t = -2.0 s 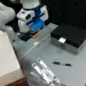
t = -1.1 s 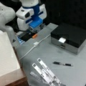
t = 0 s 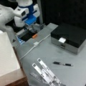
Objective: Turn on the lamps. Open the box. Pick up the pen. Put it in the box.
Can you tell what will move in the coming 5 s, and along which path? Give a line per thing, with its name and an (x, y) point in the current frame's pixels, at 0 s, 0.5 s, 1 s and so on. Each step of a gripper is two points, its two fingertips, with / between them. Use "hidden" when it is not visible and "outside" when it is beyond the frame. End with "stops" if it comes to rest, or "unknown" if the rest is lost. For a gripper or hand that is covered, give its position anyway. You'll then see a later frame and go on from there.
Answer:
gripper: (26, 30)/(34, 24) (25, 32)/(32, 26) (24, 34)/(31, 28) (26, 35)/(32, 30) (30, 35)/(31, 33) (30, 36)/(30, 36) (31, 39)/(31, 39) (32, 42)/(32, 42) (33, 44)/(33, 44) (34, 45)/(34, 45) (34, 45)/(34, 45)

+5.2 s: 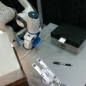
gripper: (34, 44)/(34, 44) (33, 40)/(33, 40) (33, 36)/(33, 36) (31, 36)/(34, 34) (30, 35)/(36, 30) (33, 35)/(40, 29) (40, 35)/(48, 29) (47, 37)/(55, 29) (54, 41)/(61, 32) (59, 44)/(65, 34) (60, 48)/(65, 38)

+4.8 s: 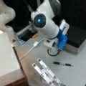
black box lid with white tab: (70, 33) (70, 33) (70, 33) (70, 33) (70, 33) (70, 33) (70, 33) (70, 33) (70, 33) (71, 31) (72, 28)
gripper: (60, 46)/(66, 36) (60, 48)/(64, 38) (59, 47)/(62, 37) (59, 46)/(63, 36) (62, 44)/(65, 34) (62, 43)/(65, 33) (63, 40)/(64, 36) (63, 39)/(63, 38) (63, 39)/(63, 38) (63, 36)/(63, 34) (64, 31)/(64, 30)

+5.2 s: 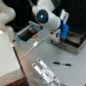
black box lid with white tab: (73, 27) (74, 25) (75, 23) (76, 21) (76, 20) (77, 19) (77, 19) (77, 18) (78, 17) (78, 16) (78, 16)
gripper: (64, 30)/(64, 29) (65, 27)/(65, 25) (68, 20)/(68, 18) (71, 14)/(71, 13) (73, 12)/(73, 10) (74, 11)/(76, 6) (73, 15)/(77, 4) (73, 14)/(76, 3) (74, 13)/(77, 2) (74, 12)/(77, 1) (71, 12)/(75, 1)

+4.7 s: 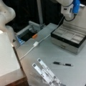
gripper: (73, 11)/(76, 0) (69, 14)/(73, 3) (64, 19)/(68, 10) (58, 25)/(62, 18) (57, 30)/(60, 23) (56, 39)/(60, 32) (56, 45)/(60, 37) (58, 49)/(58, 41) (60, 51)/(57, 43) (62, 52)/(56, 44) (63, 56)/(57, 48)

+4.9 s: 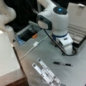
gripper: (63, 55)/(56, 47) (66, 60)/(60, 53) (66, 62)/(60, 54) (65, 66)/(60, 58) (65, 67)/(60, 59) (65, 68)/(61, 59) (65, 68)/(61, 59) (64, 65)/(62, 61) (63, 63)/(63, 63) (63, 63)/(63, 63) (64, 65)/(62, 60)

